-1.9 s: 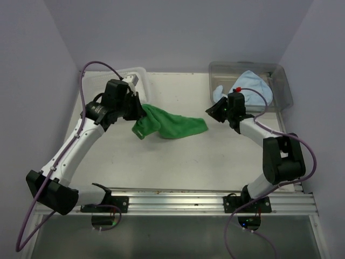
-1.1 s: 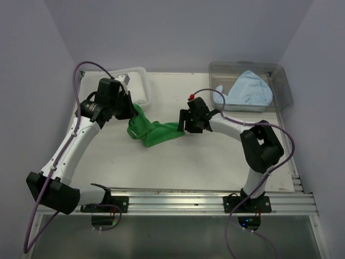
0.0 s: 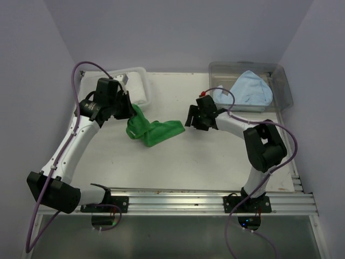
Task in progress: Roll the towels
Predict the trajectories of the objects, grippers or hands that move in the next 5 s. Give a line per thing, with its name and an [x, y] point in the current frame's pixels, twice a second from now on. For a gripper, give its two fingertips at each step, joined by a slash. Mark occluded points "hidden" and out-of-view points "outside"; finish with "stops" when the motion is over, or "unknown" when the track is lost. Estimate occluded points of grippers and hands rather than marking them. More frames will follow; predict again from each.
green towel: [152, 129] [152, 129] [156, 125] [174, 115] [186, 126] [181, 123] [172, 117] [163, 111] [168, 118] [178, 120] [192, 126]
robot's left gripper: [135, 114]/[135, 114] [136, 115]/[136, 115] [137, 115]/[137, 115] [136, 94]/[141, 94] [123, 124]/[139, 122] [127, 143]/[138, 139] [136, 135]/[136, 135] [115, 94]/[115, 94] [108, 97]/[108, 97] [116, 95]/[132, 88] [128, 119]/[140, 116]
robot's right gripper: [186, 125]/[196, 128] [181, 130]/[187, 130] [184, 128]/[184, 128] [217, 106]/[217, 106] [228, 145]/[228, 145] [226, 143]/[226, 143] [227, 142]/[227, 142] [241, 110]/[241, 110] [250, 111]/[250, 111] [249, 113]/[249, 113] [244, 116]/[244, 116]

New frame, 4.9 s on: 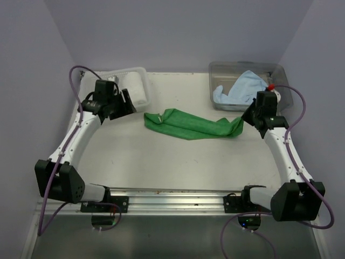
green towel: [192, 126] [192, 126] [192, 126] [187, 123] [187, 125] [186, 142] [186, 142] [186, 142] [192, 141] [189, 132] [177, 133]
robot's left gripper: [123, 115]/[135, 111] [150, 116]/[161, 114] [159, 115]/[160, 115] [150, 97]/[150, 97] [129, 89]/[129, 89] [141, 93]/[159, 89] [136, 138]/[149, 135] [141, 162]/[149, 159] [148, 158]/[148, 158] [130, 104]/[130, 104] [103, 112]/[103, 112]
robot's right gripper: [245, 116]/[245, 116] [244, 120]/[244, 120] [244, 120]/[244, 120] [246, 119]/[246, 119] [266, 112]/[266, 112] [252, 126]/[252, 126] [249, 130]/[249, 130] [246, 131]/[246, 131] [245, 131]/[245, 131] [256, 111]/[256, 111] [285, 117]/[285, 117]

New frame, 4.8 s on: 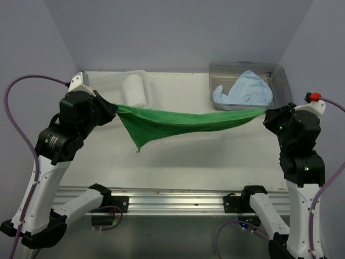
green towel: [174, 124] [181, 147] [185, 159] [183, 154] [182, 149] [181, 147] [181, 150] stops
robot's left gripper: [116, 106]/[116, 106] [98, 117]/[98, 117] [135, 127]/[135, 127] [131, 121]/[131, 121] [127, 118]/[127, 118] [126, 133]/[126, 133] [124, 143]/[124, 143] [124, 149]/[124, 149] [123, 151]/[123, 151] [121, 147]/[121, 147] [115, 156]/[125, 150]
robot's right gripper: [270, 110]/[270, 110] [293, 131]/[293, 131] [254, 125]/[254, 125] [244, 118]/[244, 118] [240, 117]/[240, 117] [241, 136]/[241, 136] [246, 147]/[246, 147] [246, 155]/[246, 155] [245, 158]/[245, 158] [244, 156]/[244, 156] [241, 155]/[246, 159]

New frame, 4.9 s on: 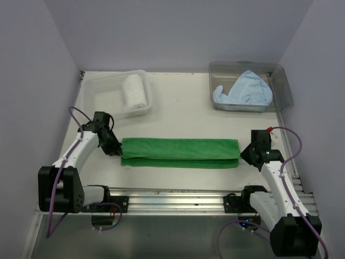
robot's left gripper: [119, 154]/[122, 153] [117, 149]/[128, 142] [126, 152]/[134, 149] [124, 155]/[130, 153] [122, 156]/[130, 153] [121, 160]/[128, 157] [120, 160]/[125, 158] [122, 161]/[123, 160] [122, 158]/[122, 158] [117, 152]/[117, 152] [117, 157]/[117, 157]
robot's right gripper: [243, 157]/[244, 157] [238, 151]/[245, 156] [236, 152]/[244, 156] [236, 157]/[243, 161] [238, 160]/[242, 163] [241, 159]/[241, 159] [241, 161]/[241, 161] [241, 161]/[241, 161] [242, 158]/[242, 158] [243, 156]/[243, 156] [236, 168]/[239, 171]

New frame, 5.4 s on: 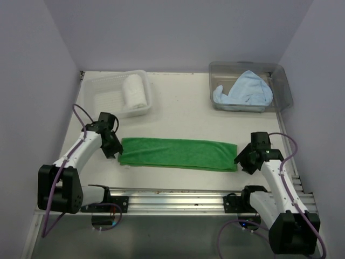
green towel: [178, 154] [178, 154] [179, 154] [181, 154] [185, 152] [191, 152] [191, 152] [188, 152] [183, 153] [182, 153] [186, 152]
robot's left gripper: [115, 156]/[121, 154] [127, 148]/[131, 146] [127, 154]/[131, 152] [127, 154]/[131, 152] [130, 154]/[134, 152] [140, 152]/[144, 150] [138, 152]/[143, 150] [135, 151]/[139, 149] [129, 152]/[134, 149] [128, 152]/[133, 150] [134, 153]/[139, 151]
robot's right gripper: [236, 163]/[242, 169] [234, 157]/[241, 161] [237, 157]/[237, 157] [240, 155]/[240, 155] [246, 148]/[246, 148] [245, 149]/[254, 153] [243, 149]/[249, 152] [236, 160]/[238, 161] [238, 150]/[245, 154] [237, 154]/[240, 156] [244, 149]/[244, 149]

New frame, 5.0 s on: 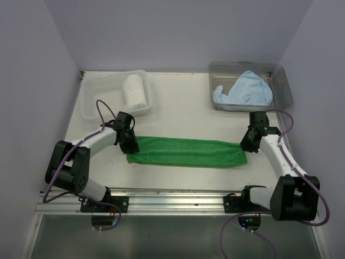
green towel: [187, 152] [177, 151] [160, 151] [159, 151] [158, 151] [157, 151] [157, 151] [158, 150] [159, 150] stops
robot's left gripper: [134, 153]/[139, 151] [137, 153]/[142, 151] [131, 151]/[136, 149] [124, 155]/[125, 154] [128, 153]/[128, 152] [128, 152]/[129, 152] [121, 147]/[123, 146] [145, 146]/[146, 146] [126, 150]/[127, 150] [142, 147]/[143, 147] [145, 149]/[146, 149]
robot's right gripper: [244, 149]/[244, 149] [212, 128]/[212, 128] [159, 134]/[159, 134] [152, 138]/[152, 138] [139, 141]/[139, 141] [132, 145]/[136, 144] [159, 134]/[163, 134] [176, 141]/[177, 141] [182, 143]/[183, 143] [183, 138]/[184, 138] [191, 144]/[192, 144]

